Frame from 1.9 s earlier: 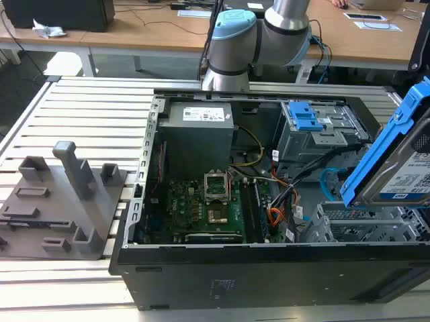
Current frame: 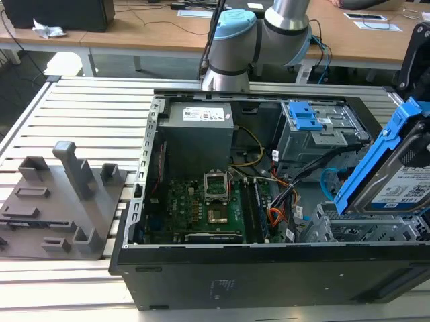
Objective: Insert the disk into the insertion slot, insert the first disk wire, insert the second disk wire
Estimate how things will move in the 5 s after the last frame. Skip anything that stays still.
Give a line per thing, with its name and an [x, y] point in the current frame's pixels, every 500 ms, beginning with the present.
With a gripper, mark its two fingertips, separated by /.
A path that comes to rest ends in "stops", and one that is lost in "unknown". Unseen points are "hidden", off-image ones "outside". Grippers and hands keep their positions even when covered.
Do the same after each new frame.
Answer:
hard disk in blue caddy: [415, 164] [413, 168] [410, 171] [408, 174] [405, 176] [402, 172] [400, 169] [400, 170] [394, 175] [388, 180] [385, 184]
gripper: [397, 140]/[412, 158] [394, 144]/[408, 163] [392, 147]/[406, 166] [390, 150]/[404, 168] [389, 152]/[402, 171] [384, 148]/[397, 166] [383, 145]/[395, 162] [384, 146]/[396, 163] [379, 151]/[390, 168] [375, 157]/[386, 173] [371, 162]/[382, 179]

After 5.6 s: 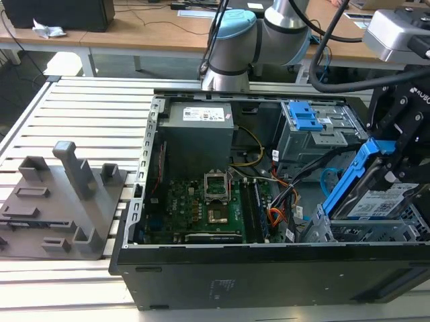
hard disk in blue caddy: [380, 190] [378, 193] [375, 195] [373, 198] [368, 204] [349, 228] [345, 233] stops
gripper: [368, 167]/[378, 183] [366, 170]/[376, 186] [364, 173]/[374, 189] [363, 175]/[372, 191] [363, 175]/[372, 191] [362, 172]/[374, 193] [362, 173]/[374, 193] [367, 182]/[368, 184] [367, 183]/[368, 183] [368, 183]/[368, 183] [376, 182]/[376, 183]

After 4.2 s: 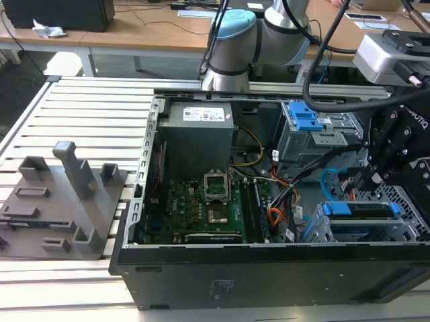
gripper: [367, 183]/[368, 183] [370, 183]/[370, 183] [378, 182]/[379, 183] [378, 186]/[378, 186] [375, 191]/[375, 192] [383, 192]/[383, 192] [383, 192]/[383, 192] [383, 192]/[383, 192] [383, 192]/[383, 193] [379, 185]/[388, 200] [376, 179]/[386, 194]

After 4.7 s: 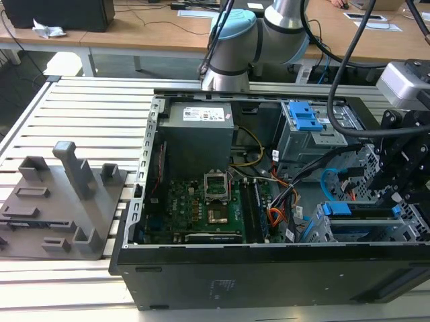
gripper: [378, 184]/[388, 200] [379, 178]/[388, 193] [383, 173]/[393, 188] [384, 170]/[395, 185] [383, 168]/[393, 183] [377, 159]/[387, 173] [372, 152]/[381, 165] [366, 148]/[375, 161] [361, 144]/[369, 157] [360, 145]/[368, 157] [358, 147]/[366, 160]

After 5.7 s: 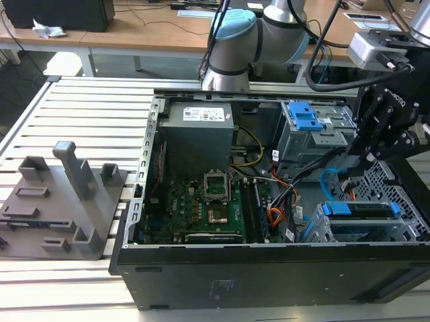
multicoloured power cable with black connector: [349, 182] [349, 182] [349, 182] [349, 182] [349, 183] [348, 183] [349, 183] [350, 183] [352, 185] [354, 187] [356, 189]
gripper: [356, 151]/[364, 164] [355, 154]/[362, 166] [353, 157]/[360, 169] [352, 159]/[359, 172] [352, 160]/[359, 172] [355, 165]/[356, 168] [354, 165]/[356, 168] [359, 165]/[361, 168] [362, 170]/[364, 173] [366, 176]/[368, 179] [369, 182]/[371, 185]

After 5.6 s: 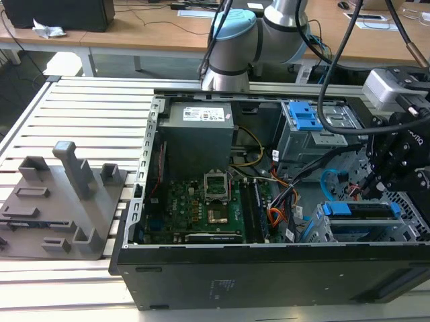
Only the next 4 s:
gripper: [372, 187]/[374, 190] [375, 192]/[377, 195] [375, 192]/[377, 195] [377, 193]/[379, 196] [377, 194]/[379, 197] [377, 195]/[379, 199] stops

